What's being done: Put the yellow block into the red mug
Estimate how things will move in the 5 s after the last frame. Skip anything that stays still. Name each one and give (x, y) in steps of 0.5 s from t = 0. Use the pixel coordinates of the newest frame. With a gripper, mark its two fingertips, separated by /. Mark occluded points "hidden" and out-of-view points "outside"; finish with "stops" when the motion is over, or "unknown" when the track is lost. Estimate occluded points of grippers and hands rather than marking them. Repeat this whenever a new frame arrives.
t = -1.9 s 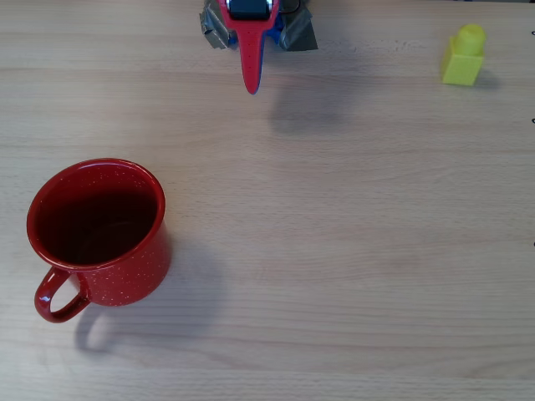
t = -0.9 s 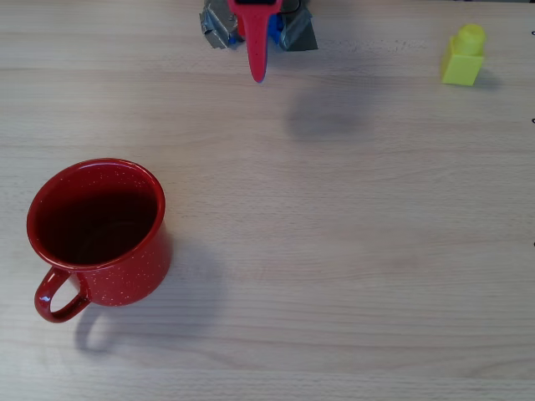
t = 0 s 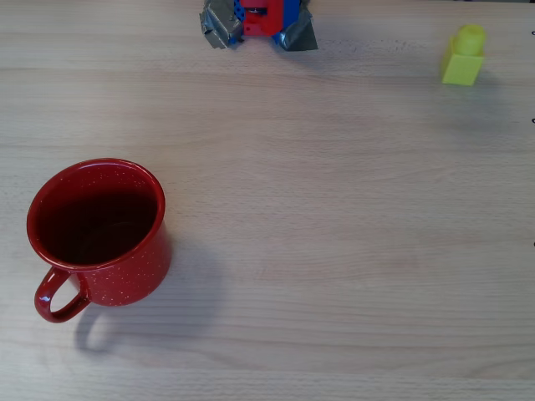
red and blue gripper: outside outside outside outside (487, 40)/(469, 7) (467, 74)/(451, 35) (471, 84)/(452, 43) (472, 89)/(455, 49) (471, 94)/(456, 54) (462, 94)/(455, 59) (454, 90)/(453, 61)

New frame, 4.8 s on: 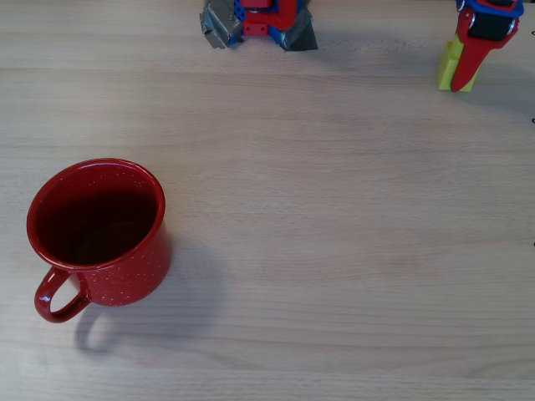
yellow block: (460, 63) (460, 55) (431, 55) (335, 70) (230, 76) (155, 90) (103, 134) (88, 174) (89, 203) (99, 236) (110, 242)
red and blue gripper: (454, 90)/(453, 62) (459, 84)/(453, 57) (435, 87)/(424, 61) (336, 105)/(332, 77) (225, 112)/(233, 83) (142, 128)/(166, 98) (87, 174)/(120, 140) (70, 213)/(105, 177) (62, 226)/(101, 188) (59, 232)/(101, 189) (68, 227)/(103, 188)

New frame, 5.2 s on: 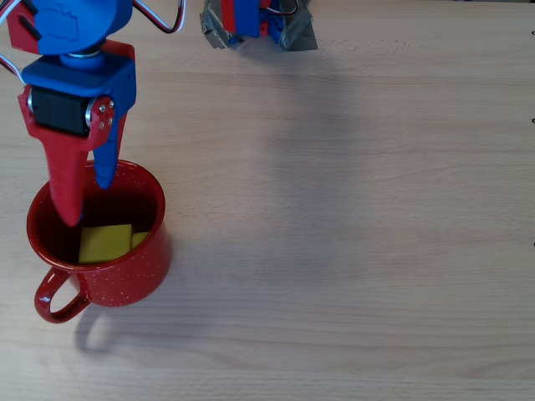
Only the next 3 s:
red and blue gripper: (72, 225)/(104, 187) (103, 178)/(112, 174) (132, 120)/(139, 120) (165, 62)/(172, 64) outside (258, 70)/(258, 72) (258, 93)/(259, 91)

